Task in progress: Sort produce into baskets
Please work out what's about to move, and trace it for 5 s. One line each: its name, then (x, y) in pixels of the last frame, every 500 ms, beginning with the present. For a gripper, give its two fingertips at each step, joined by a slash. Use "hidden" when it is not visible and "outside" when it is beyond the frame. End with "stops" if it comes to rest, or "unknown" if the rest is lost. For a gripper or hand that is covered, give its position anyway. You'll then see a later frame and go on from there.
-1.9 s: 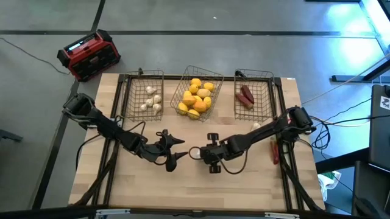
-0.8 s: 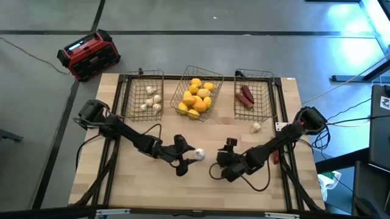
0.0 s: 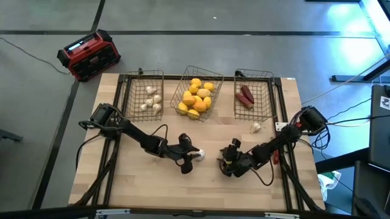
white garlic bulb: (199, 155) (198, 155) (184, 143) (161, 111) (148, 94) hidden hidden (141, 99) stops
robot's left gripper: (200, 151)/(201, 156) (200, 154)/(200, 154) (185, 141)/(185, 142) (162, 109)/(163, 110) (144, 92)/(145, 93) (143, 92)/(143, 93) (143, 91)/(144, 91) (142, 92)/(145, 93) (145, 88)/(150, 91) (169, 106)/(171, 110) (176, 135)/(177, 140)
robot's right gripper: (217, 159)/(220, 151) (217, 159)/(220, 152) (216, 157)/(219, 150) (216, 157)/(219, 150) (216, 156)/(219, 149) (215, 155)/(219, 148) (215, 155)/(219, 148) (215, 155)/(219, 148) (215, 154)/(219, 147) (215, 154)/(218, 147) (228, 145)/(233, 139)

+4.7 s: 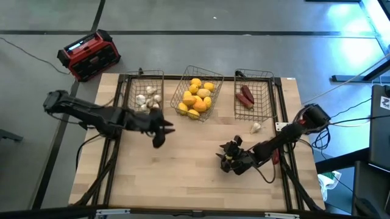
cream garlic bulb: (255, 128) (255, 128) (255, 128) hidden (241, 131) (220, 135) (208, 137) (202, 137) stops
robot's left gripper: (174, 124)/(175, 128) (178, 138)/(180, 143) (181, 140)/(182, 145) (180, 140)/(182, 145) (181, 140)/(182, 145) (181, 140)/(182, 145) (187, 142)/(189, 147) (190, 134)/(193, 142) (191, 131)/(193, 139) stops
robot's right gripper: (215, 154)/(219, 147) (240, 139)/(245, 134) (253, 132)/(260, 128) (253, 127)/(260, 125) (239, 137)/(245, 134) (220, 140)/(225, 136) (207, 146)/(211, 141) (203, 147)/(206, 142) (204, 145)/(208, 139) (200, 140)/(207, 131) (200, 142)/(206, 133)

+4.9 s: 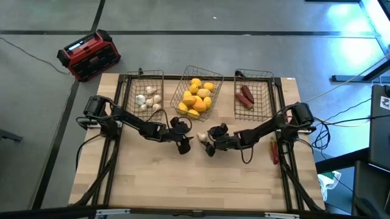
cream garlic bulb: (202, 137) (202, 137) (200, 146) (198, 154) (197, 155) (189, 149) (168, 124) hidden hidden hidden hidden
robot's left gripper: (191, 131)/(194, 138) (191, 131)/(194, 138) (191, 142)/(193, 150) (193, 150)/(193, 157) (193, 155)/(193, 156) (189, 153)/(189, 154) (167, 132)/(167, 133) (146, 93)/(147, 94) (142, 84)/(144, 85) (142, 92)/(143, 93) (138, 95)/(140, 97)
robot's right gripper: (201, 141)/(208, 132) (201, 140)/(205, 134) (199, 150)/(201, 145) (197, 157)/(197, 152) (197, 158)/(197, 152) (202, 165)/(201, 154) (202, 161)/(203, 150) stops

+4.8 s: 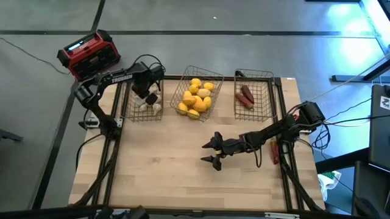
robot's left gripper: (139, 95)/(141, 97) (137, 93)/(142, 97) (142, 88)/(147, 93) (164, 104)/(167, 110) (180, 132)/(180, 139) (189, 146)/(190, 153) (189, 148)/(190, 155) (190, 148)/(191, 155) stops
robot's right gripper: (201, 159)/(202, 148) (201, 158)/(202, 148) (201, 158)/(202, 148) (201, 159)/(202, 148) (221, 158)/(223, 146) (255, 158)/(261, 149) (262, 154)/(272, 148) (265, 155)/(274, 150) (269, 157)/(279, 150) (266, 158)/(275, 151) (257, 164)/(265, 155)

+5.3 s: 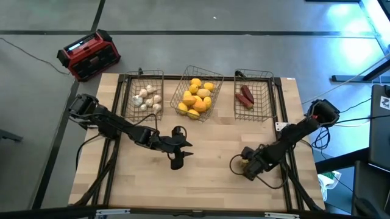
robot's left gripper: (192, 147)/(193, 154) (192, 147)/(193, 154) (192, 148)/(193, 155) (192, 149)/(192, 156) (192, 147)/(193, 155) (191, 149)/(192, 157) (191, 149)/(191, 156) (191, 149)/(192, 156) (191, 149)/(192, 156) (186, 144)/(186, 145) (170, 134)/(170, 134)
robot's right gripper: (248, 170)/(254, 161) (248, 168)/(251, 163) (240, 162)/(242, 158) (241, 129)/(243, 124) (247, 95)/(250, 92) (250, 86)/(254, 84) (252, 91)/(256, 89) (251, 93)/(256, 91) (251, 91)/(258, 87) (230, 94)/(235, 88) (227, 130)/(227, 130)

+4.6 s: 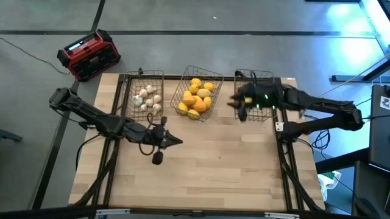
robot's left gripper: (184, 143)/(184, 143) (167, 130)/(167, 130) (159, 125)/(159, 125) (154, 124)/(154, 124) (153, 125)/(153, 125) (154, 130)/(154, 130) (153, 126)/(153, 126) stops
robot's right gripper: (228, 101)/(231, 95) (228, 133)/(228, 133) (242, 135)/(242, 134) (247, 134)/(247, 133) (245, 134)/(244, 133) (248, 141)/(247, 140) (249, 140)/(249, 140) (246, 137)/(246, 137) stops

